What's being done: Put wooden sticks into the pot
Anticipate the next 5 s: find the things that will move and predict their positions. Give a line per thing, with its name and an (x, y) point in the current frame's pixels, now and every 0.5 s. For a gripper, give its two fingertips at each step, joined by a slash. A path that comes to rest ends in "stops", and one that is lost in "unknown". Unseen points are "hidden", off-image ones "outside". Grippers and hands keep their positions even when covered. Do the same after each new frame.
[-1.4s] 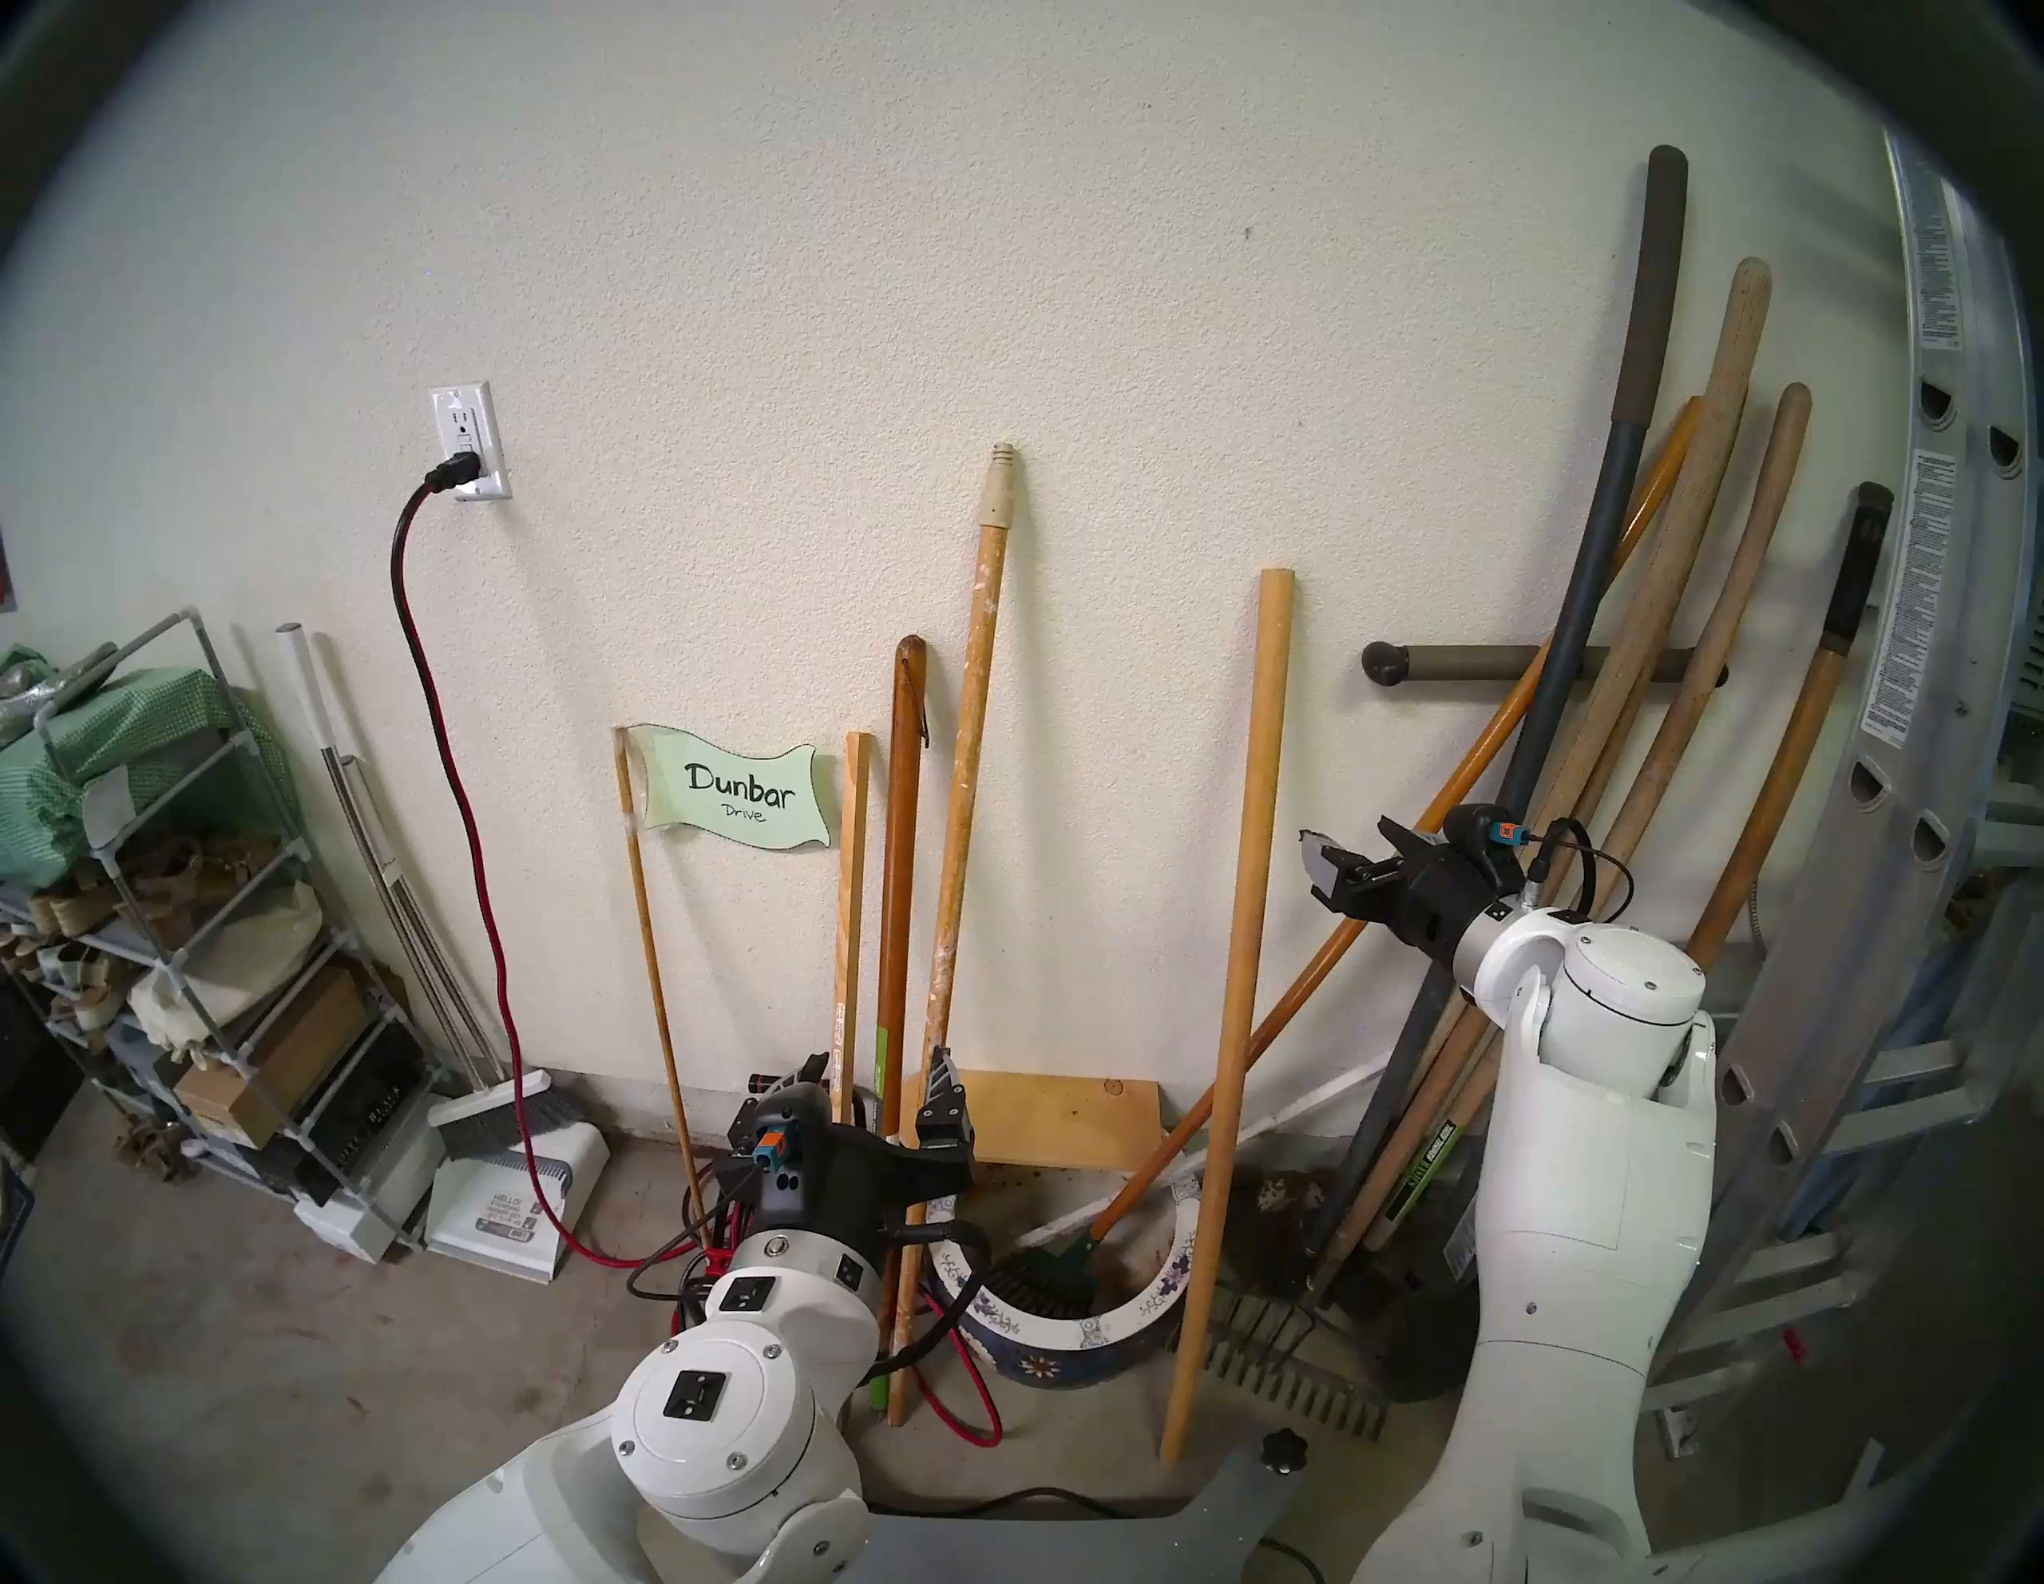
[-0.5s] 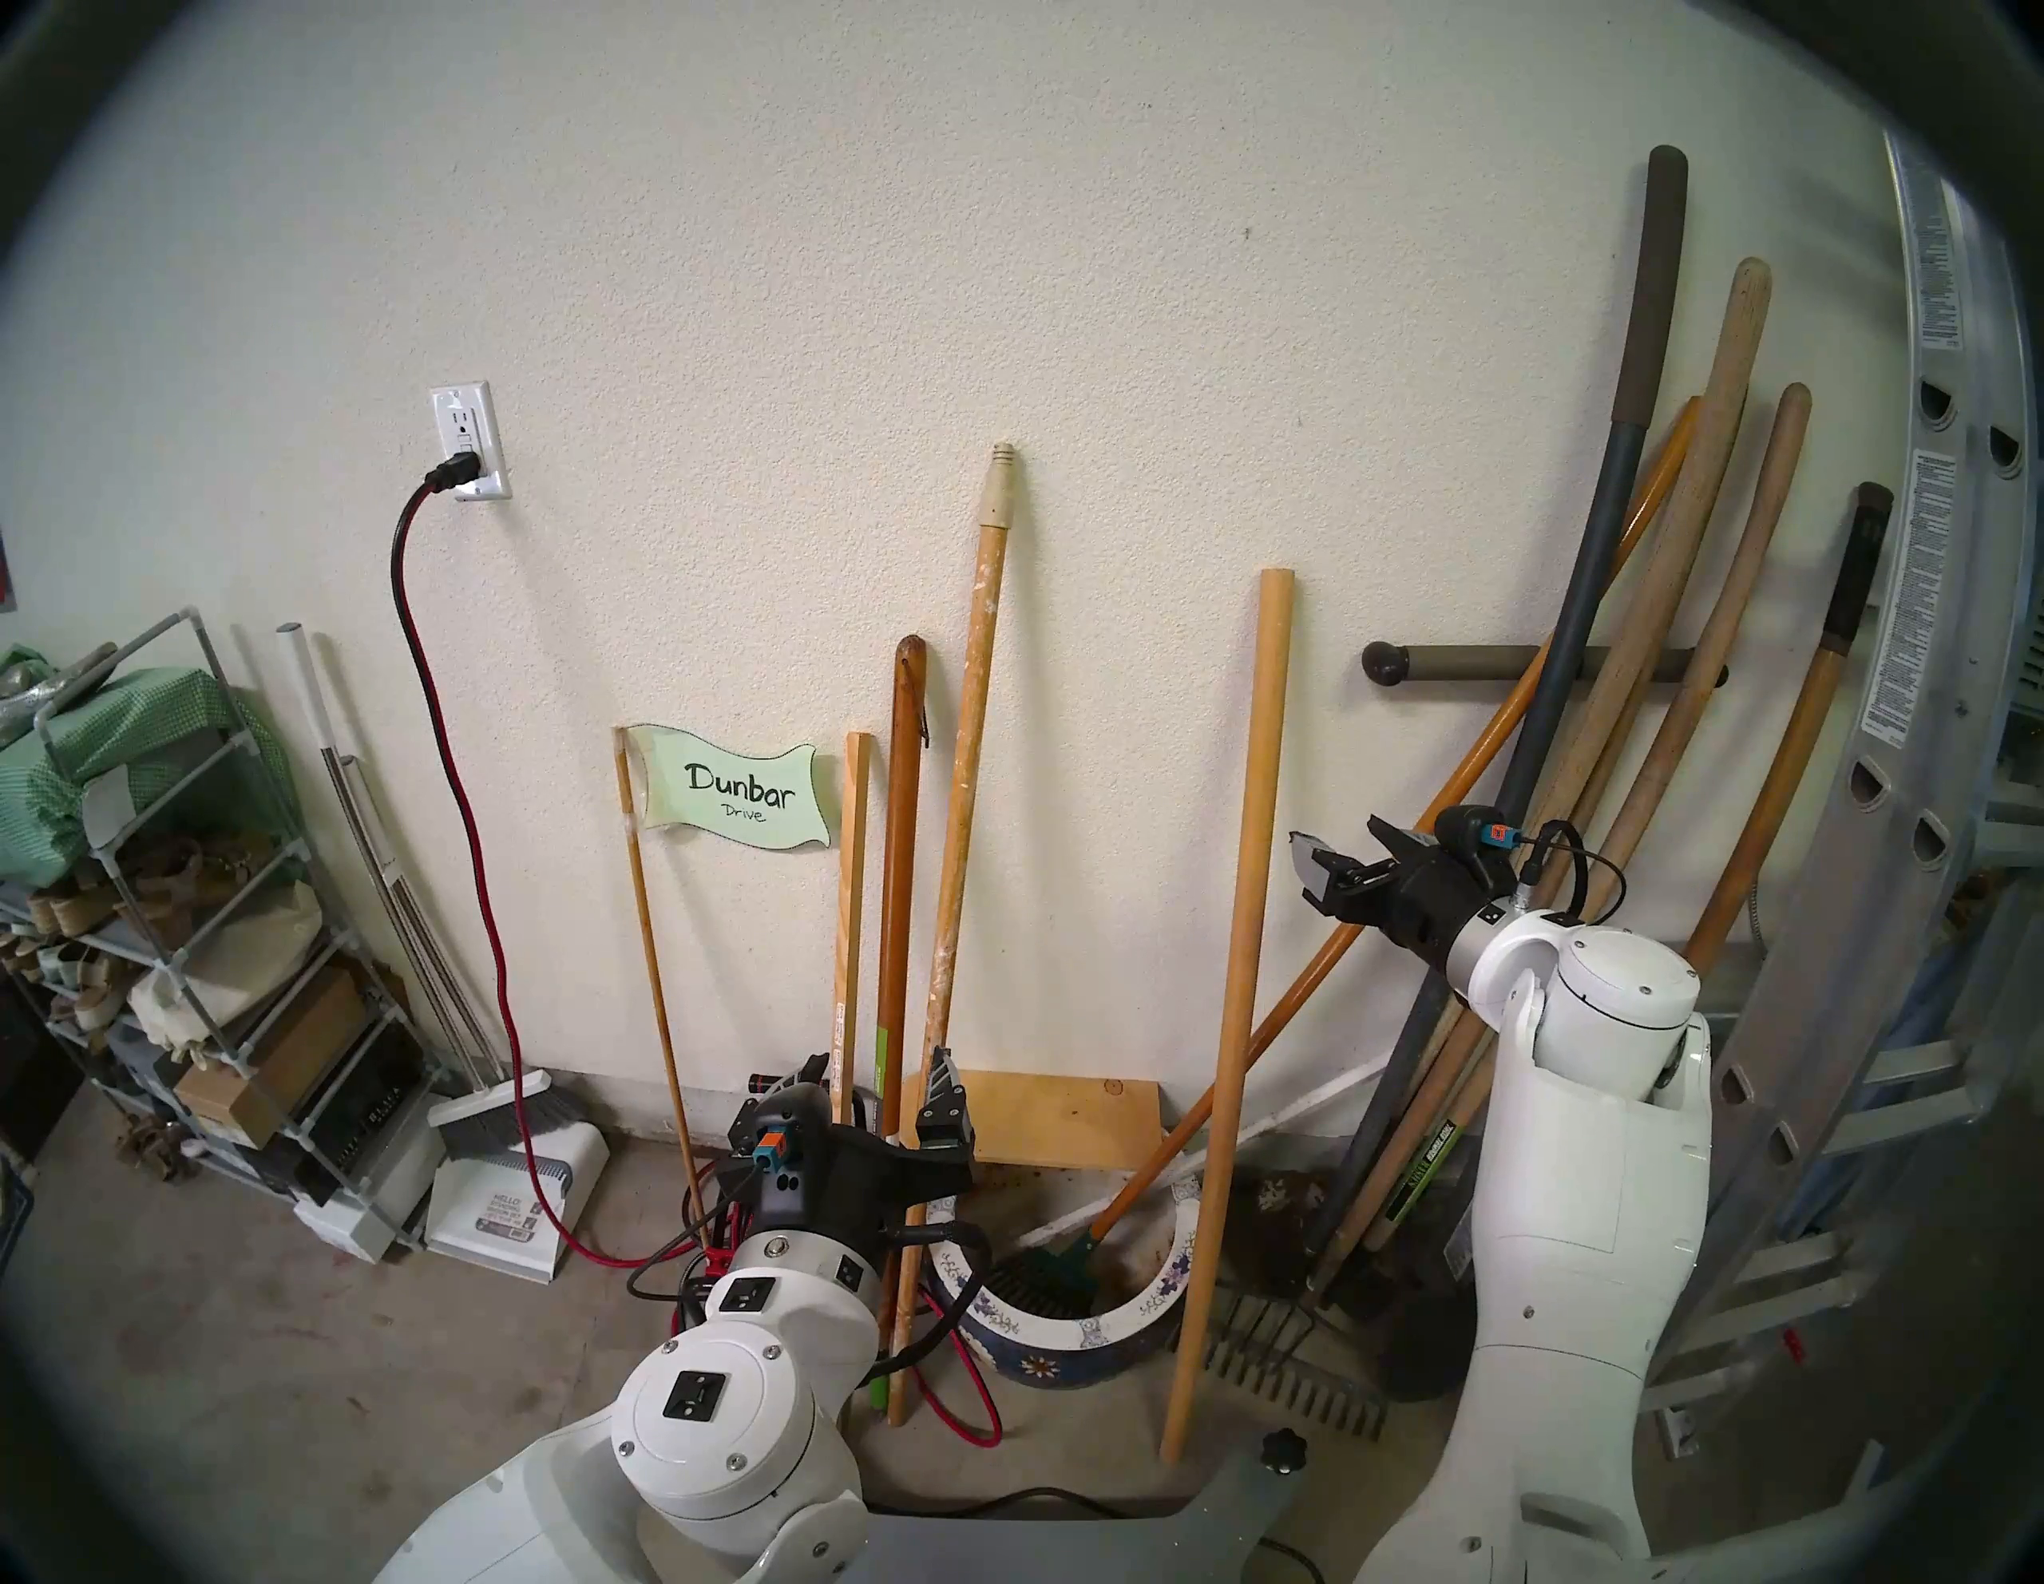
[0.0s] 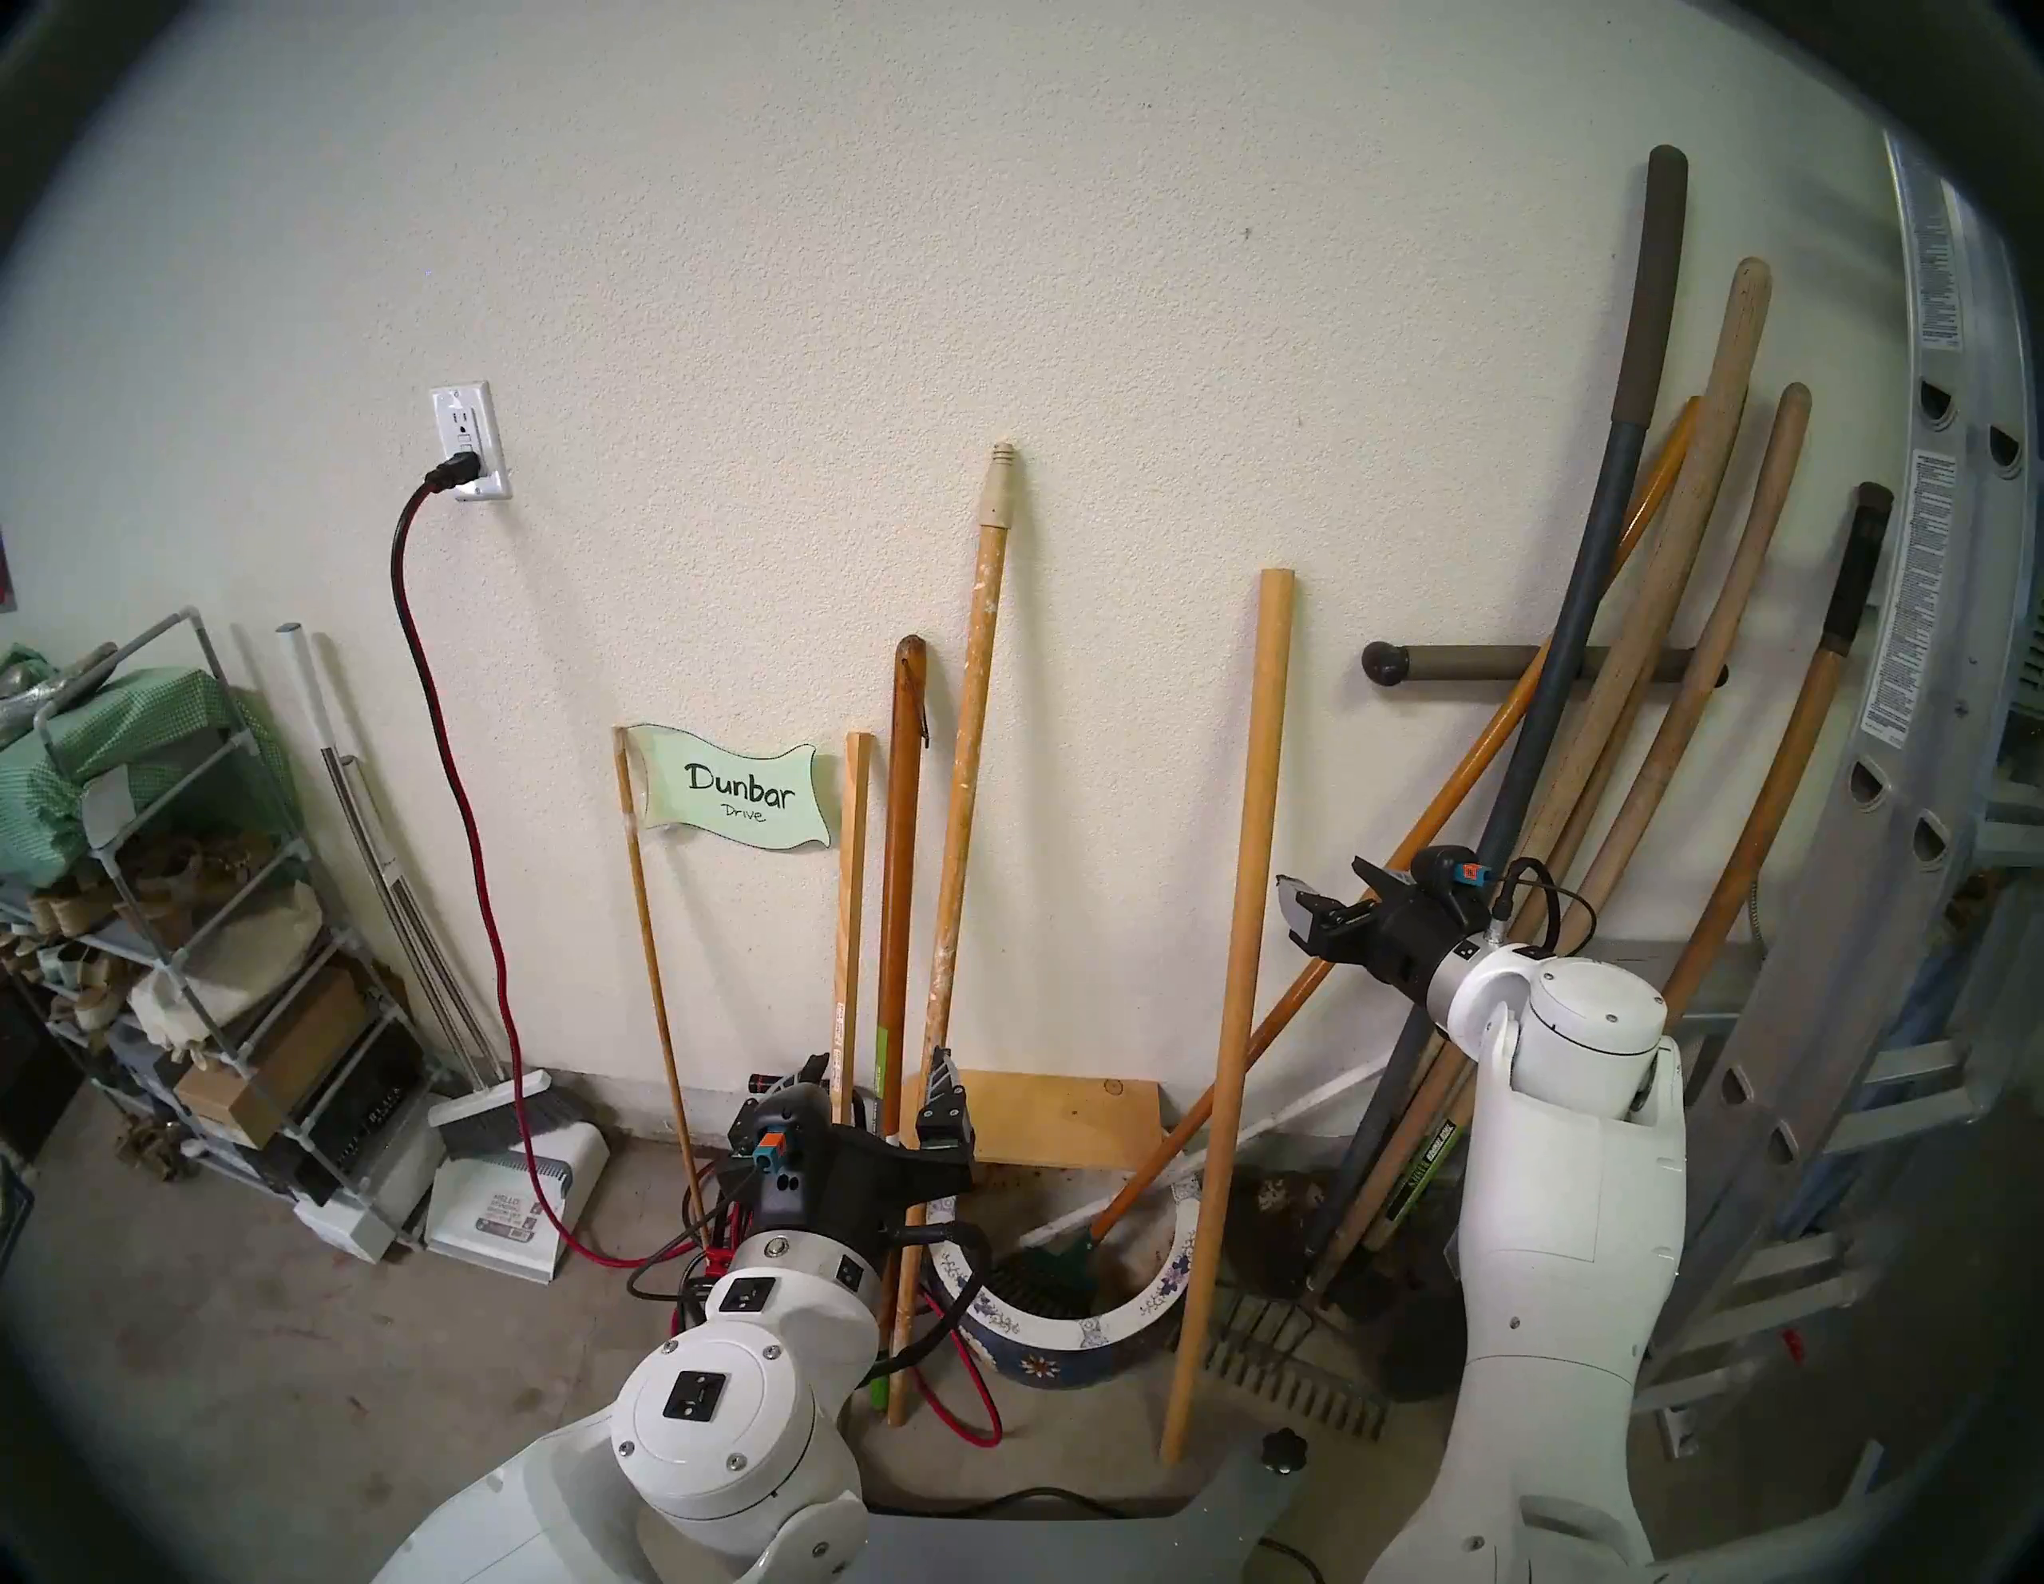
thick plain wooden stick: (1230, 1016) (1230, 1016) (1230, 1016) (1230, 1016) (1229, 1013) (1240, 999) (1265, 899) (1294, 824) (1331, 750) (1366, 691) (1358, 683)
robot's right gripper: (1349, 871)/(1275, 880) (1315, 882)/(1244, 891) (1289, 879)/(1221, 892) (1277, 876)/(1210, 892) (1246, 886)/(1220, 893) (1255, 884)/(1238, 888) (1275, 811)/(1259, 814) (1301, 751)/(1286, 753) (1339, 675)/(1325, 676) (1383, 586)/(1369, 584) (1409, 533)/(1395, 528)

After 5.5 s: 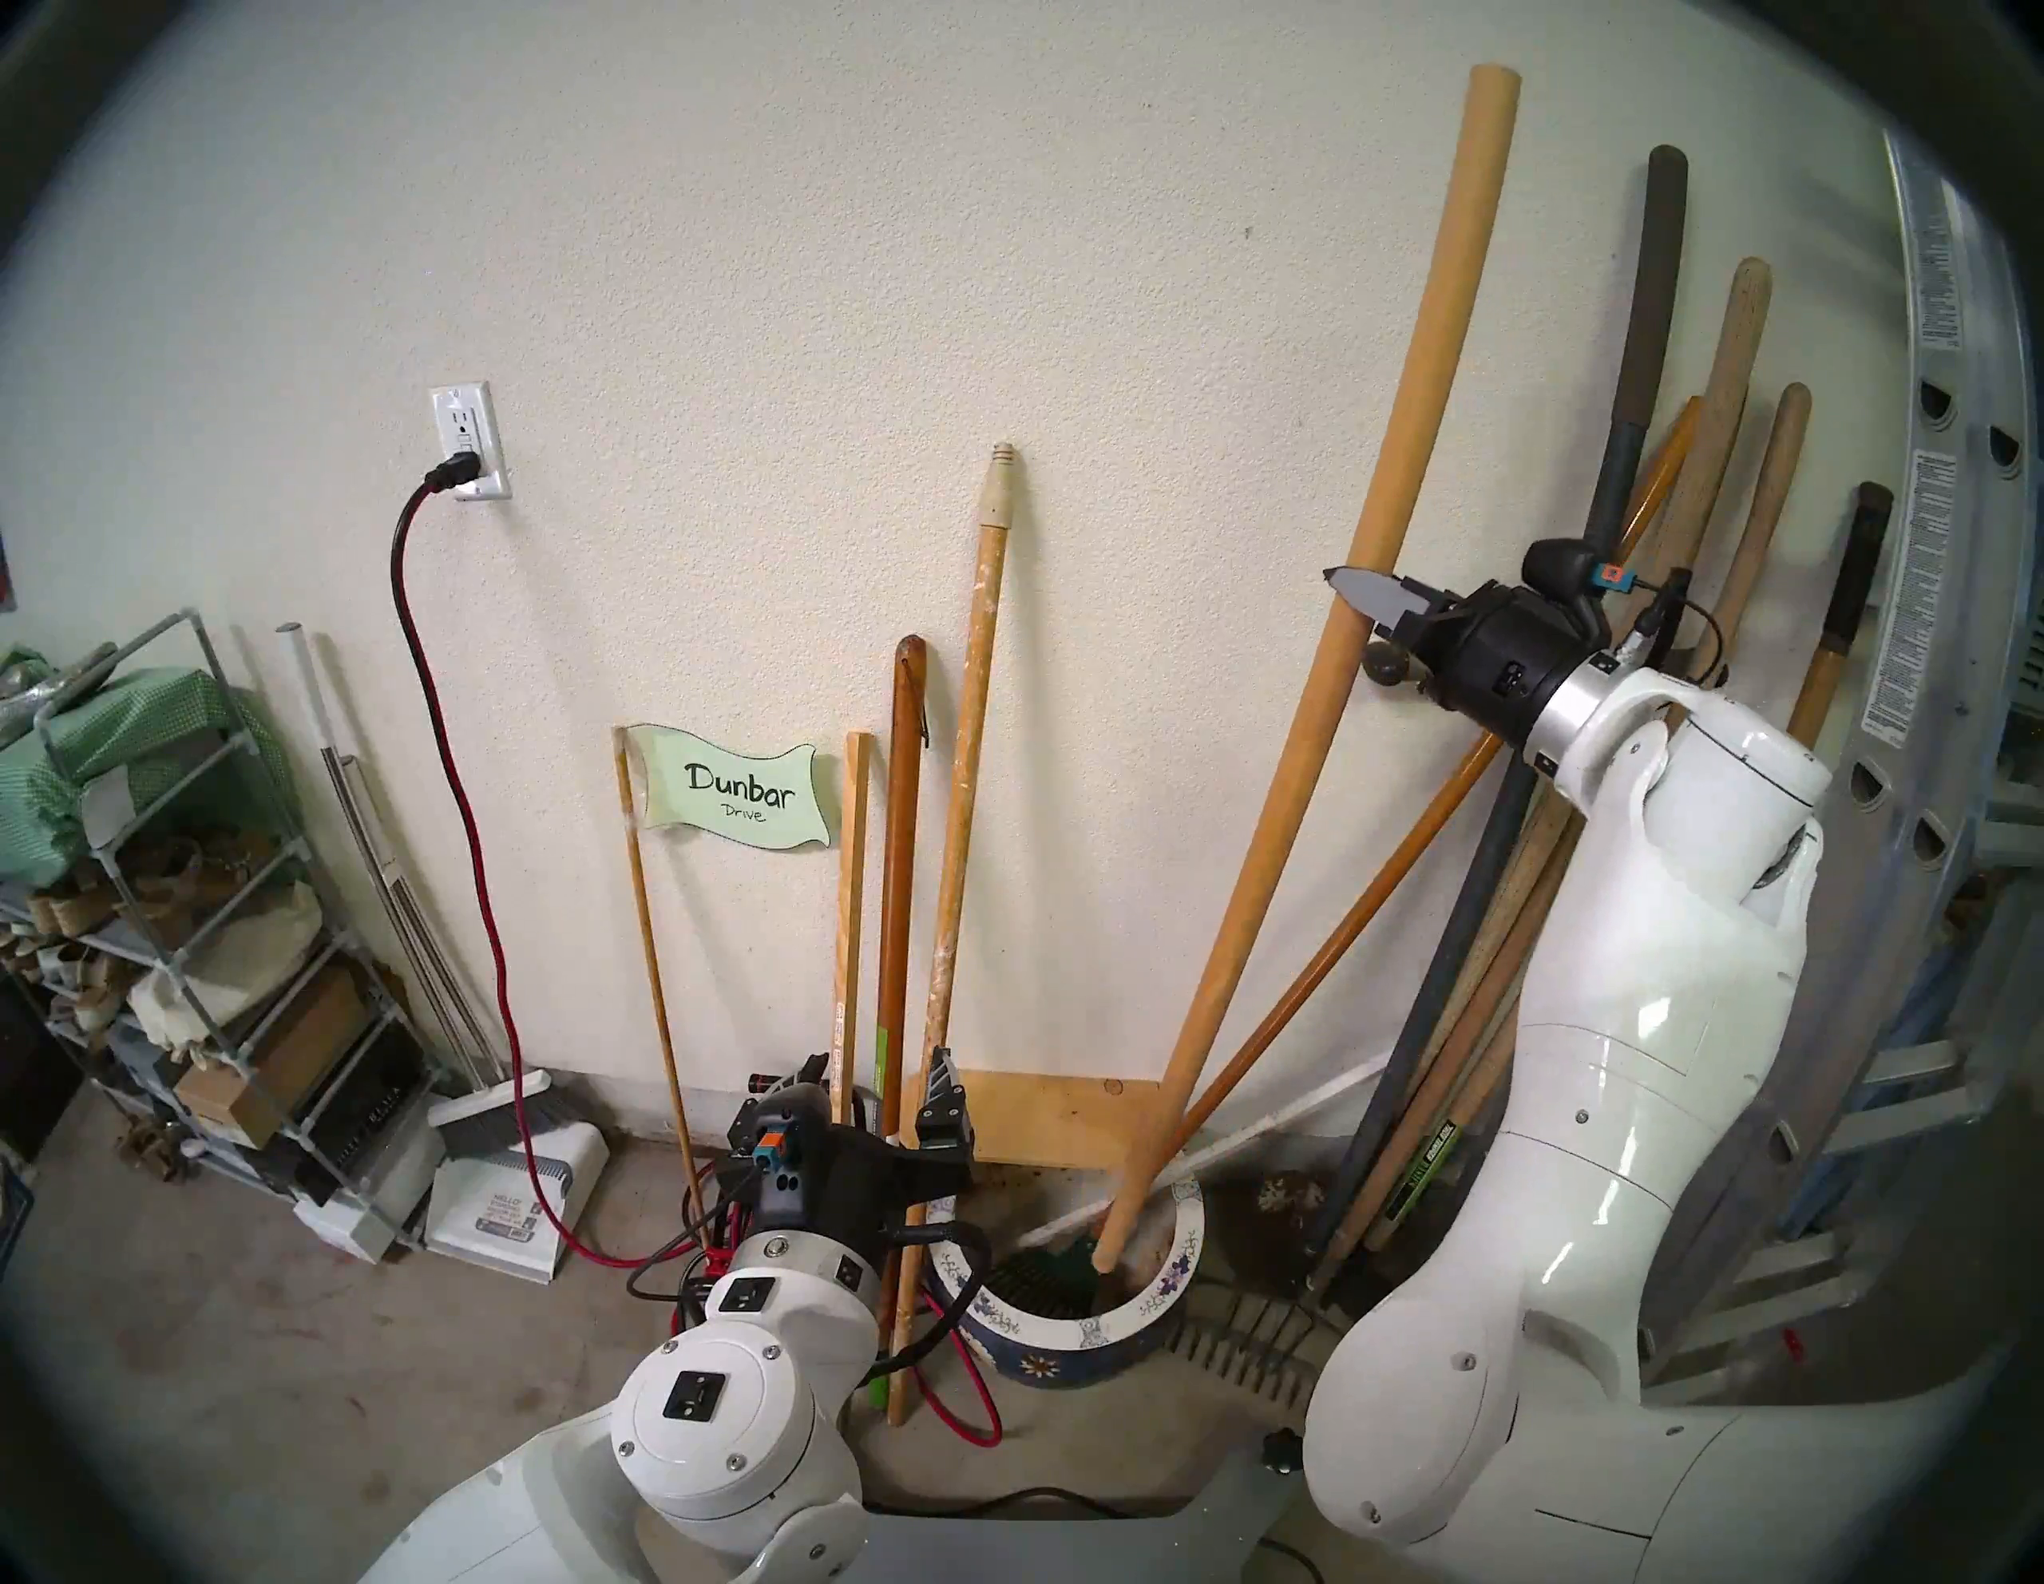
thick plain wooden stick: (1329, 677) (1306, 779) (1271, 834) (1217, 875) (1186, 896) (1166, 906) stops
robot's right gripper: (1346, 580)/(1333, 576) (1334, 673)/(1320, 670) (1282, 752)/(1268, 752) (1222, 796)/(1209, 796) (1189, 825)/(1176, 826) (1162, 824)/(1149, 825) (1161, 815)/(1139, 817) (1208, 760)/(1150, 765) (1241, 719)/(1187, 725) (1314, 740)/(1265, 752) (1306, 797)/(1256, 821)

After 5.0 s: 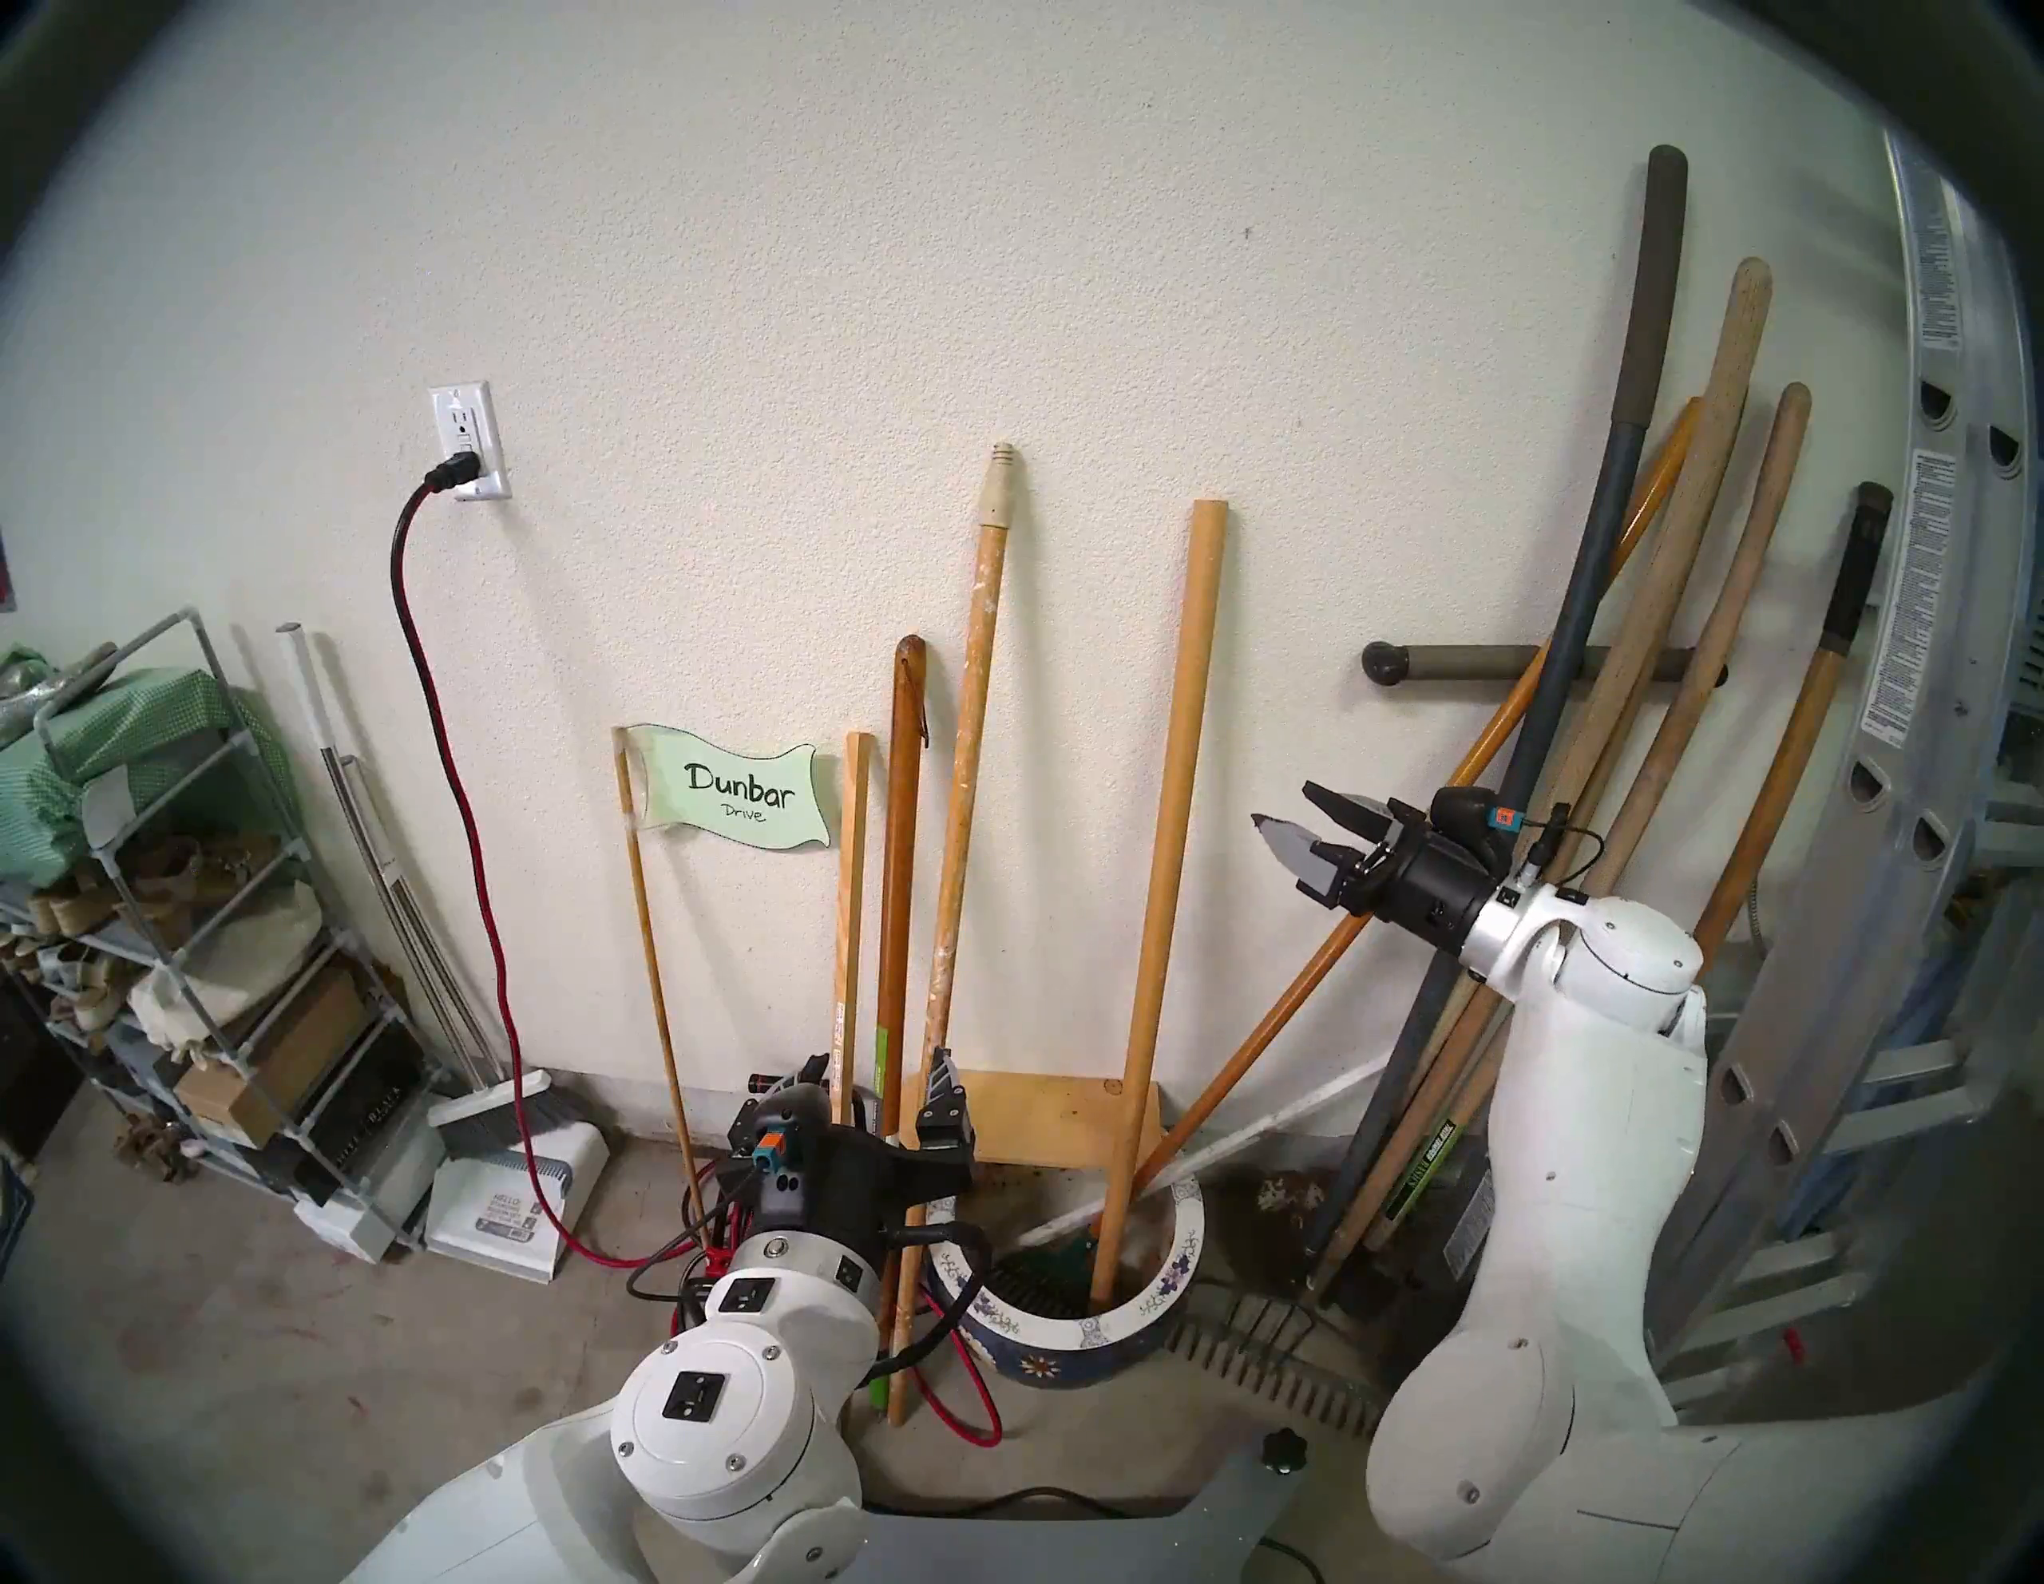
robot's left gripper: (827, 1056)/(938, 1047) (827, 1056)/(938, 1047) (827, 1056)/(937, 1047) (827, 1056)/(937, 1047) (824, 1054)/(933, 1059) (845, 1029)/(941, 1046) (856, 998)/(942, 1014) (873, 950)/(952, 969) (894, 913)/(967, 933) (912, 887)/(981, 910) (923, 870)/(991, 890)
robot's right gripper: (1306, 797)/(1256, 821) (1302, 862)/(1238, 887) (1327, 858)/(1255, 878) (1337, 872)/(1262, 889) stops

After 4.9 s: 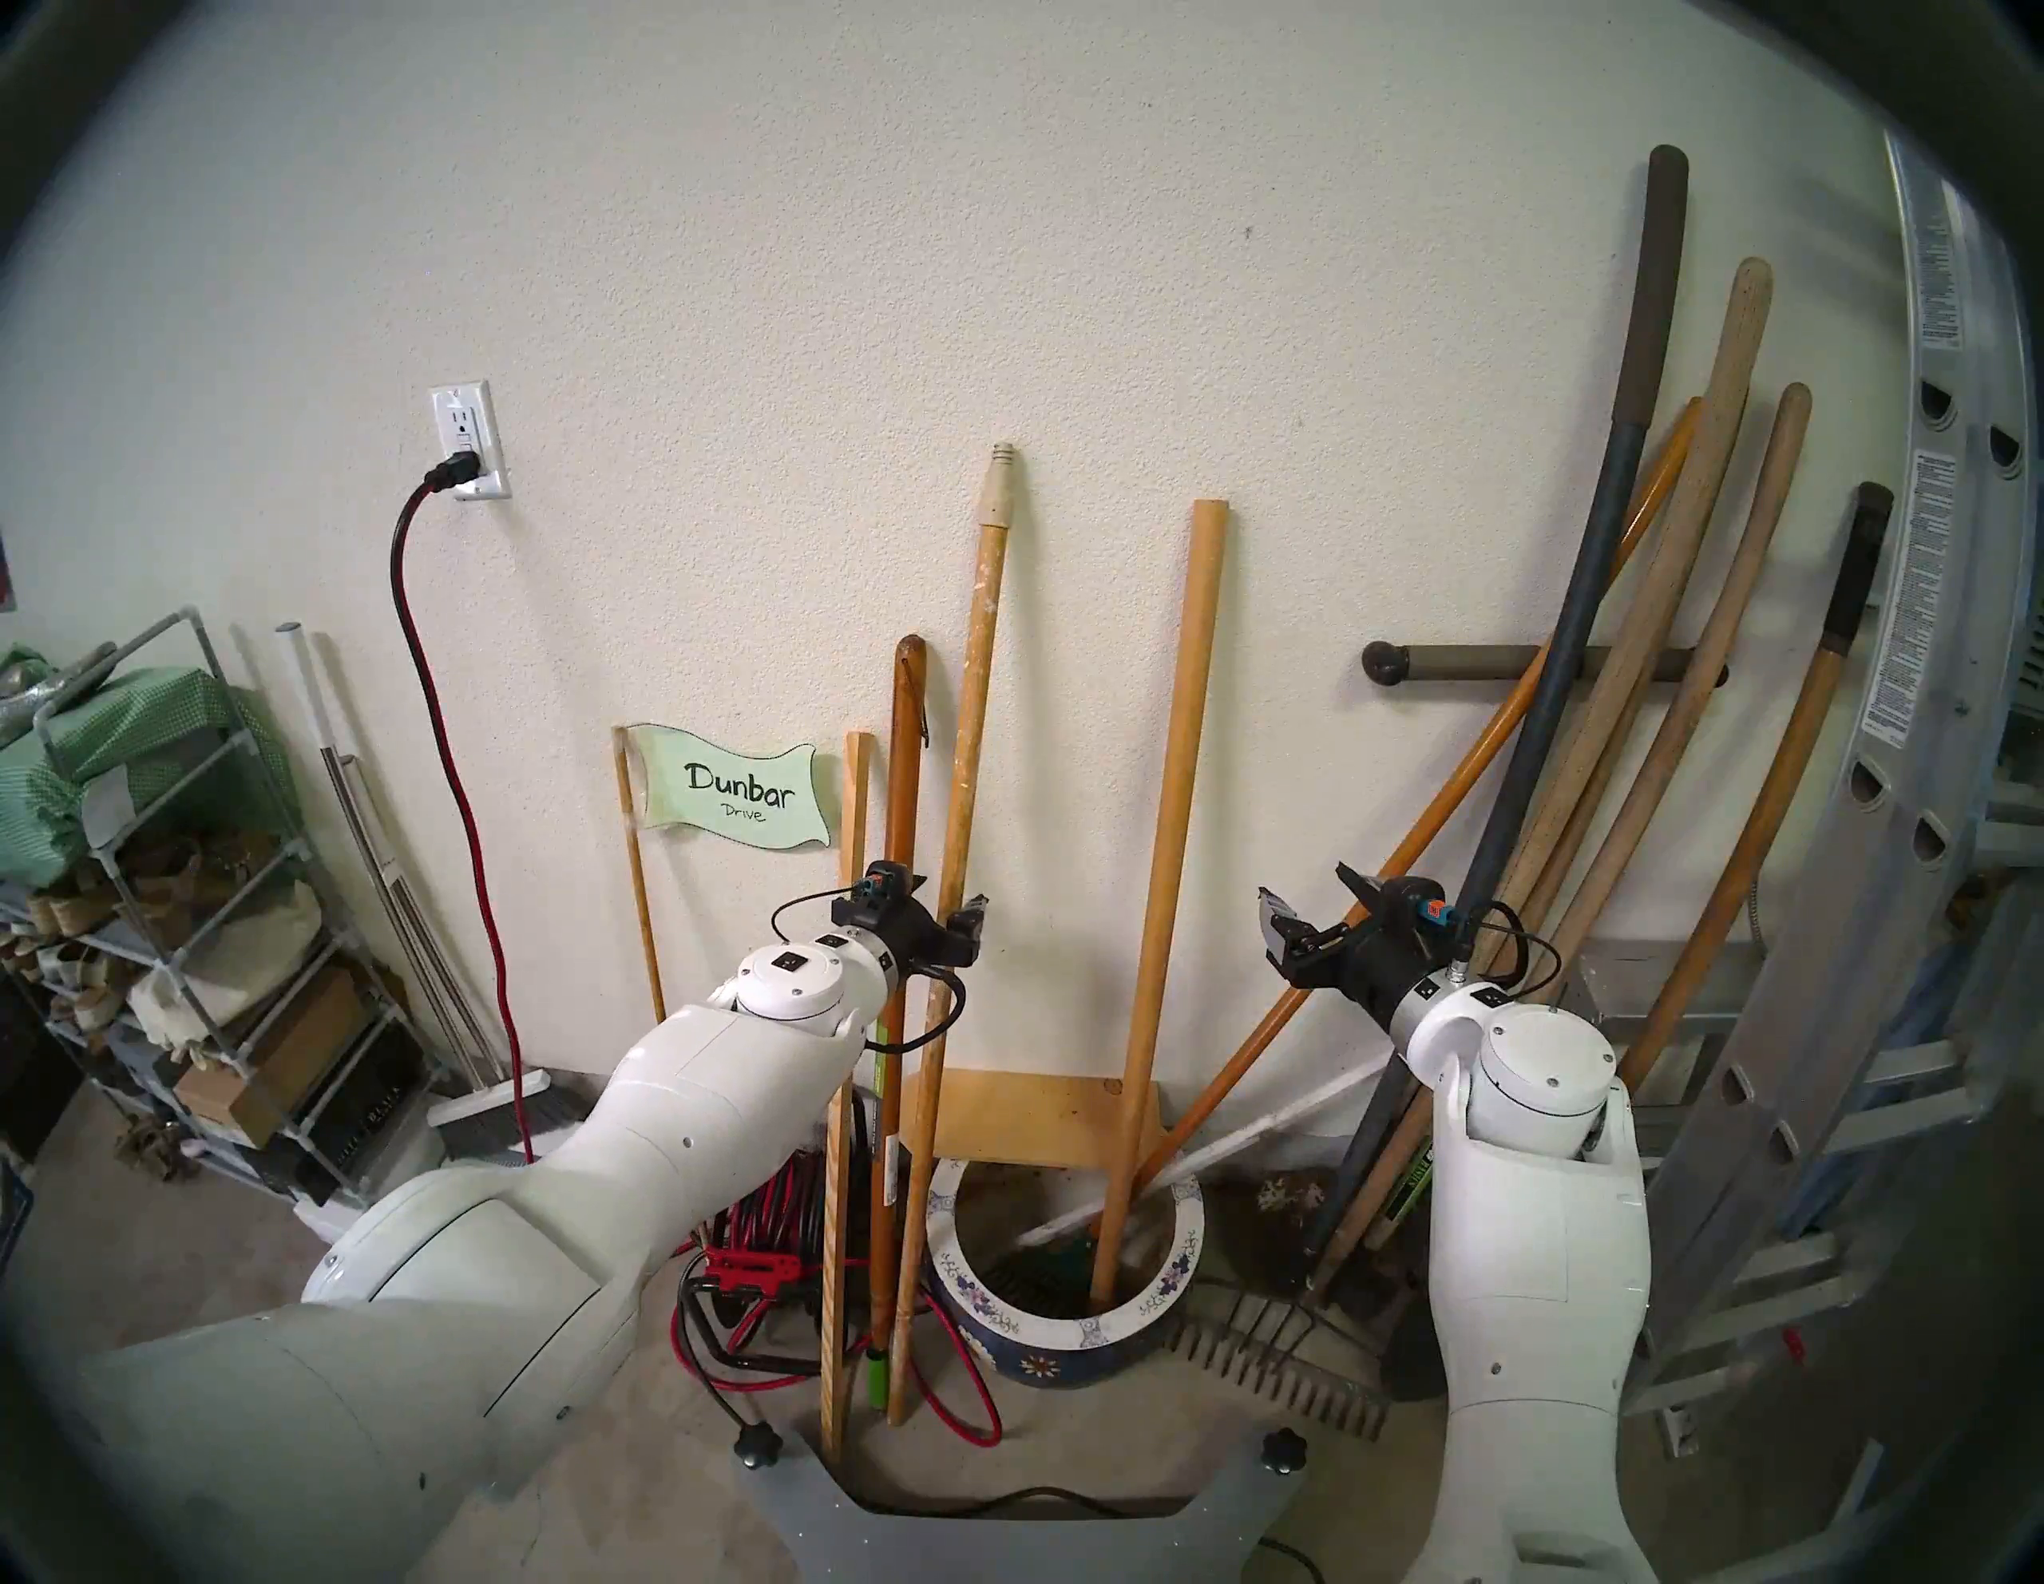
wooden pole with threaded tip: (945, 933) (947, 921) (947, 907) (951, 891) (959, 858) (976, 772) (1014, 641) (1044, 512) (1026, 517) (1000, 570) (970, 627)
robot's left gripper: (918, 872)/(985, 891) (951, 875)/(966, 878) (959, 858)/(974, 861) (950, 864)/(966, 866) (967, 845)/(983, 847) (974, 738)/(993, 740) (1023, 600)/(1045, 603) (1067, 466)/(1093, 470) (1044, 461)/(1072, 464) (996, 538)/(1025, 541) (940, 613)/(968, 616)

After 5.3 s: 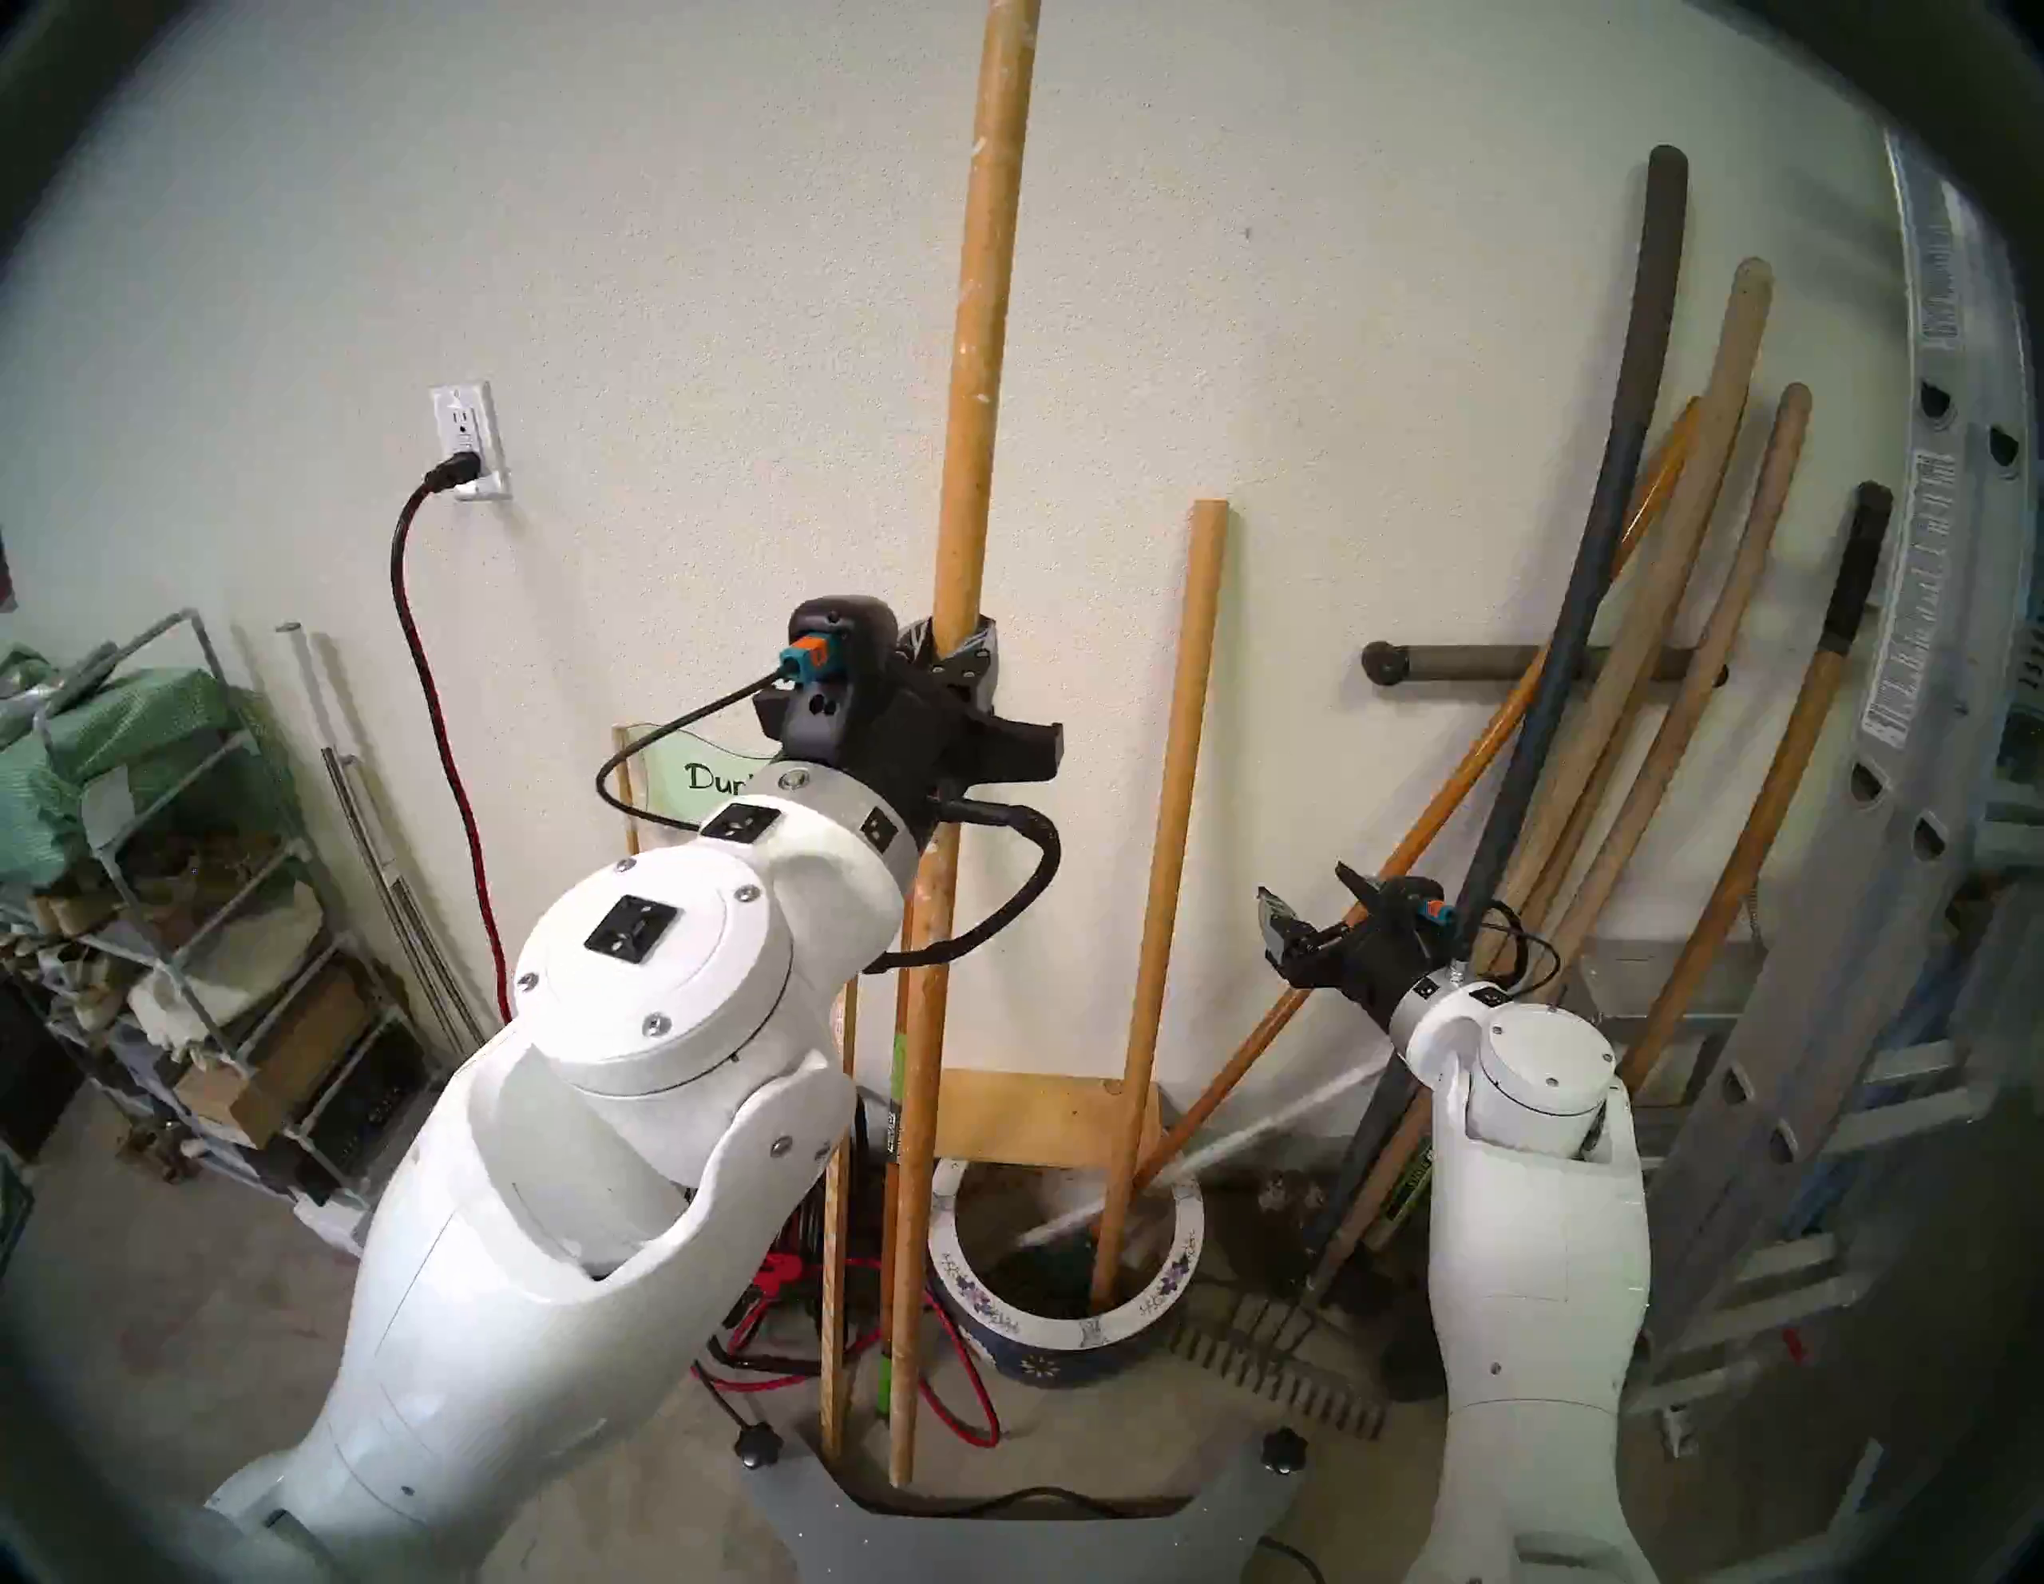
wooden pole with threaded tip: (952, 661) (982, 626) (989, 588) (1003, 556) (1019, 559) (1022, 600) (1028, 699) (1019, 754) (1000, 805) (1029, 823) (1019, 827)
robot's left gripper: (969, 611)/(998, 614) (993, 594)/(1019, 597) (1019, 588)/(1044, 592) (1010, 532)/(1034, 536) (1026, 544)/(1050, 548) (1027, 619)/(1048, 623) (1037, 742)/(1058, 745) (1012, 821)/(1031, 825) (1007, 861)/(1024, 864) (1037, 861)/(1054, 864) (1021, 841)/(1037, 843)

